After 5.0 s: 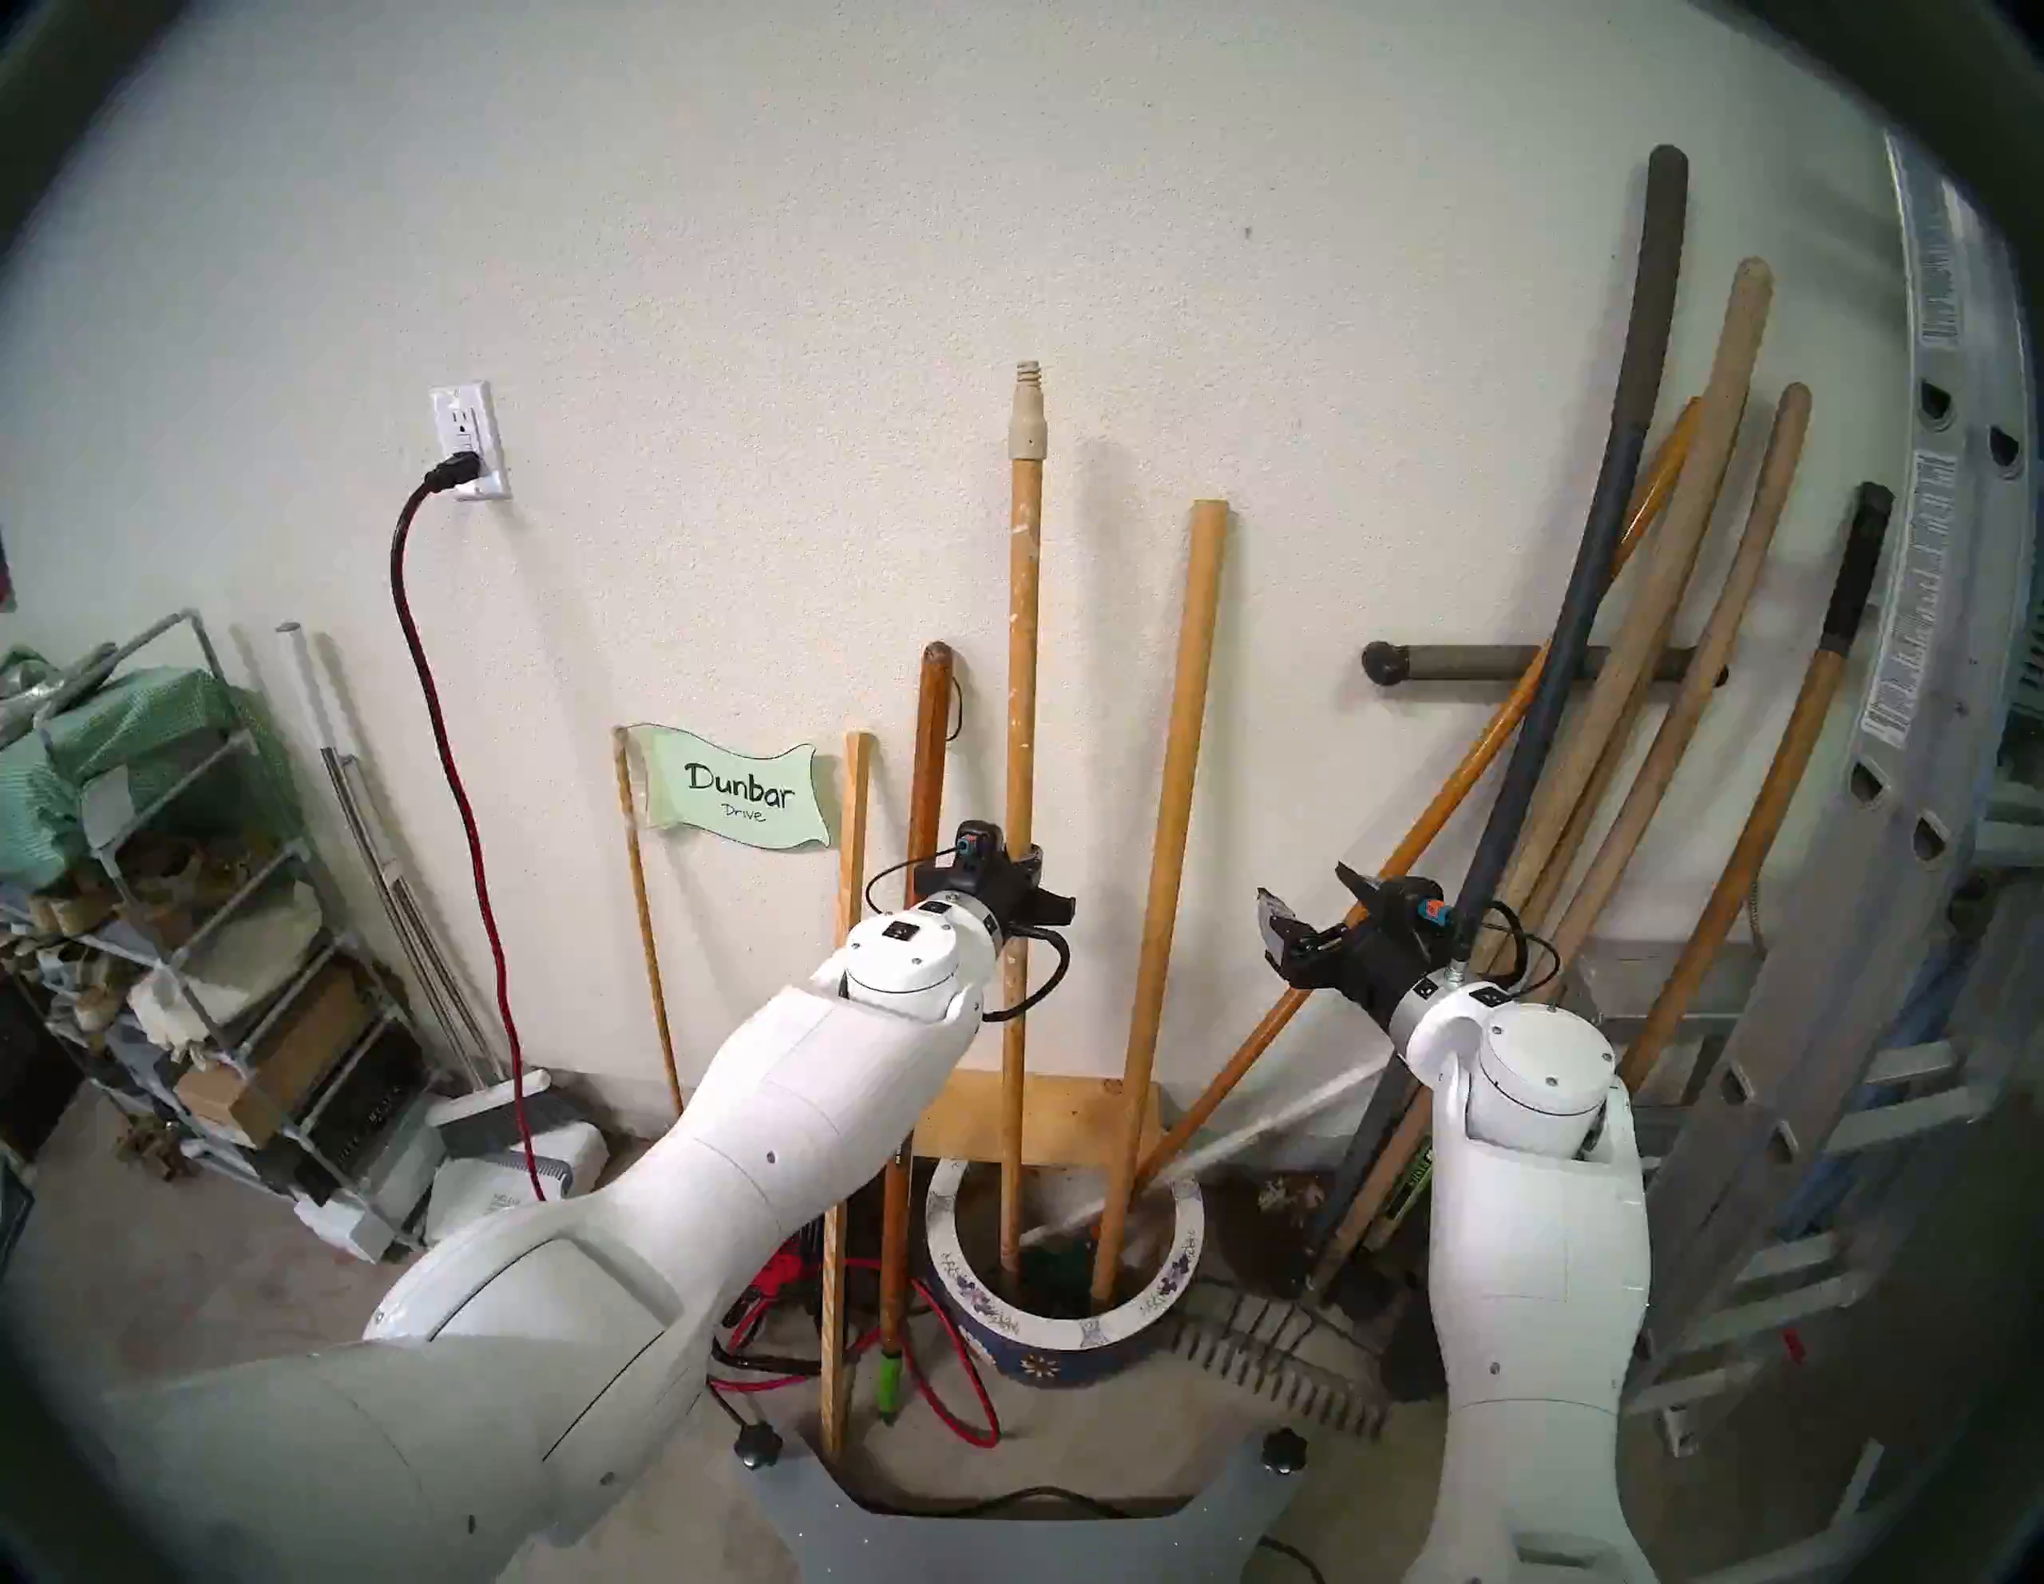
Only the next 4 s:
wooden pole with threaded tip: (1019, 827) (1025, 830) (1032, 834) (1032, 834) (1032, 834) (1032, 834) (1035, 834) (1051, 835) (1067, 836)
robot's left gripper: (1021, 841)/(1037, 843) (1028, 831)/(1043, 834) (1035, 827)/(1050, 831) (1031, 843)/(1051, 849) (1006, 847)/(1076, 864) (1011, 855)/(1083, 872) (1013, 844)/(1085, 864) (1009, 831)/(1083, 849) (1054, 796)/(1133, 810)

